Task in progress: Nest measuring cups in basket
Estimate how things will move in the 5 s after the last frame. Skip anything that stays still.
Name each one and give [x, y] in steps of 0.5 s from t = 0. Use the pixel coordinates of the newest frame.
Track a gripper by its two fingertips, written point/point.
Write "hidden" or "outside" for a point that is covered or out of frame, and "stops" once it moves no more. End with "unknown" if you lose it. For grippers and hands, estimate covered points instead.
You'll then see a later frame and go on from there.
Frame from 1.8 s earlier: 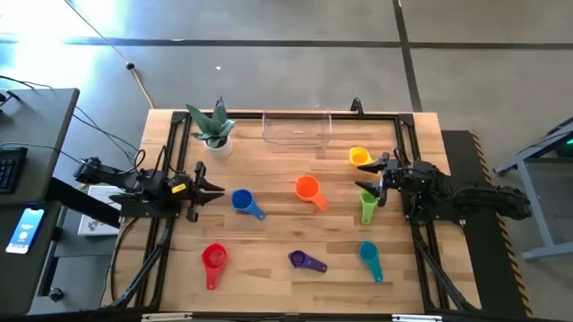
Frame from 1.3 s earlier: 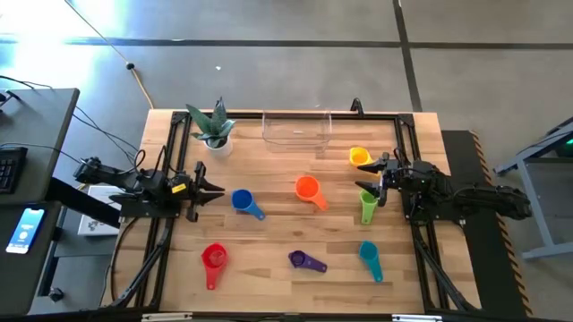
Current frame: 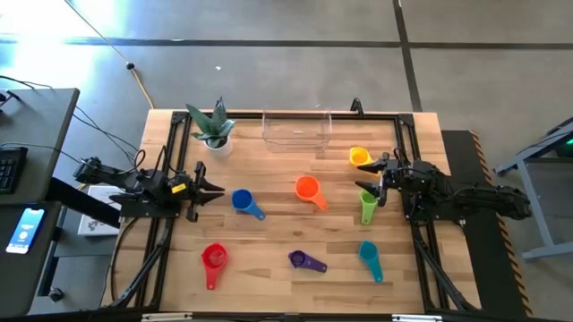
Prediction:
robot's right gripper: [355, 182]/[357, 168] [355, 182]/[357, 169] [355, 182]/[357, 168] [355, 182]/[357, 169] [356, 180]/[357, 166] [359, 174]/[358, 164] [381, 146]/[380, 136] [359, 141]/[367, 133] [321, 155]/[332, 150] [312, 173]/[324, 168] [310, 183]/[323, 176]

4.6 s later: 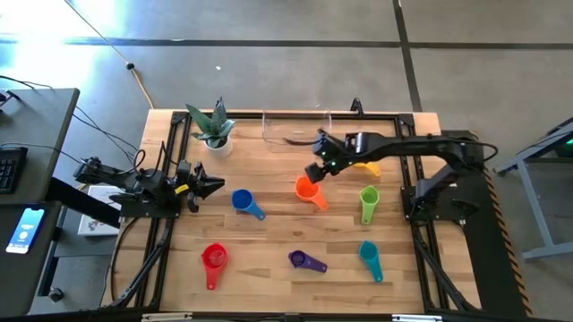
orange measuring cup: [311, 191] [311, 191] [308, 195] [306, 199] [304, 202] [305, 217] [306, 225] stops
robot's right gripper: [311, 176]/[323, 170] [311, 183]/[323, 177] [313, 185]/[320, 180] [316, 182]/[317, 182] [304, 193]/[305, 192] [308, 209]/[308, 209] [308, 213]/[308, 213] [308, 216]/[310, 214] [306, 218]/[311, 214] [308, 211]/[312, 208] [306, 192]/[311, 189]

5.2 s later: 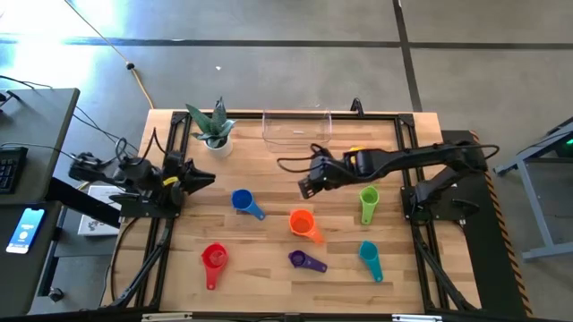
red measuring cup: [214, 264] [214, 264] [214, 264] [214, 264] [215, 264] [215, 264] [236, 253] [254, 237] [268, 213] [274, 201] [272, 200]
robot's left gripper: [216, 178]/[215, 181] [219, 210]/[219, 213] [211, 238]/[213, 241] [205, 247]/[207, 251] [207, 248]/[210, 252] [208, 249]/[211, 252] [215, 251]/[216, 251] [247, 228]/[247, 228] [257, 204]/[258, 204] [258, 196]/[259, 197] [256, 196]/[256, 196]
robot's right gripper: [306, 182]/[311, 180] [310, 171]/[314, 168] [312, 173]/[316, 169] [312, 173]/[316, 170] [312, 174]/[316, 171] [312, 175]/[316, 171] [312, 176]/[316, 172] [309, 177]/[312, 173] [288, 171]/[291, 164] [279, 158]/[283, 150] [276, 175]/[280, 166]

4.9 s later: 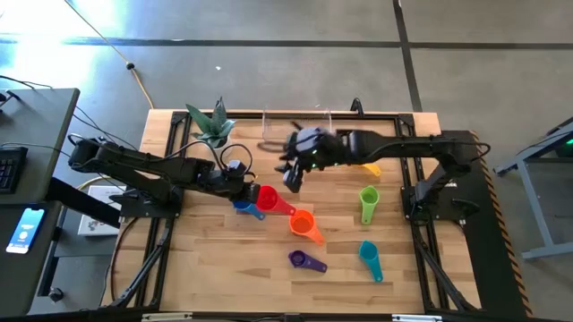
red measuring cup: [272, 200] [271, 199] [275, 197] [278, 195] [282, 192] [289, 192] [309, 183] [329, 175] [330, 188] [309, 212] [306, 224]
robot's left gripper: [256, 196]/[257, 196] [255, 195]/[256, 195] [259, 192]/[260, 193] [262, 190]/[263, 191] [265, 189]/[267, 190] [265, 189]/[267, 190] [267, 185]/[270, 186] [268, 186]/[270, 187] [269, 180]/[271, 182] stops
robot's right gripper: [276, 170]/[280, 161] [274, 187]/[278, 178] [274, 189]/[278, 180] [276, 186]/[280, 180] [280, 182]/[280, 182] [287, 182]/[287, 182] [300, 179]/[300, 179] [332, 165]/[332, 165] [335, 179]/[335, 179] [313, 203]/[313, 203] [310, 213]/[310, 213]

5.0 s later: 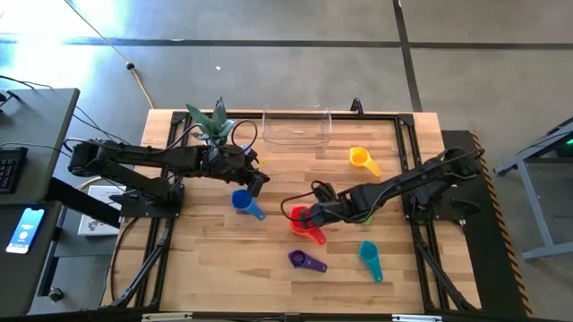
robot's left gripper: [268, 177]/[270, 179] [268, 178]/[270, 180] [268, 179]/[270, 180] [268, 179]/[270, 181] [267, 181]/[268, 183] [267, 181]/[268, 183] [267, 181]/[268, 183] [267, 181]/[268, 183] [241, 199]/[242, 202] [239, 202]/[239, 206] [240, 195]/[240, 198]
robot's right gripper: [310, 213]/[310, 213] [311, 215]/[311, 215] [312, 215]/[312, 215] [309, 215]/[313, 214] [297, 229]/[301, 227] [299, 247]/[303, 246] [304, 243]/[308, 242] [302, 240]/[306, 239] [304, 213]/[309, 210] [309, 186]/[313, 182] [312, 166]/[317, 162]

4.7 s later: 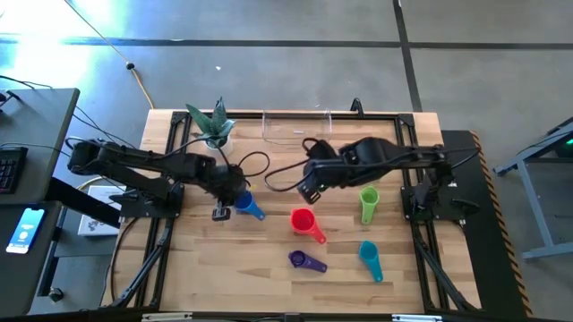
robot's left gripper: [239, 200]/[239, 203] [241, 192]/[240, 196] [242, 189]/[242, 192] [242, 189]/[241, 192] [245, 180]/[245, 183] [246, 174]/[246, 177] [246, 180]/[246, 183] [244, 185]/[244, 189] stops
robot's right gripper: [313, 175]/[318, 171] [313, 158]/[317, 154] [315, 145]/[319, 141] [316, 139]/[320, 135] stops

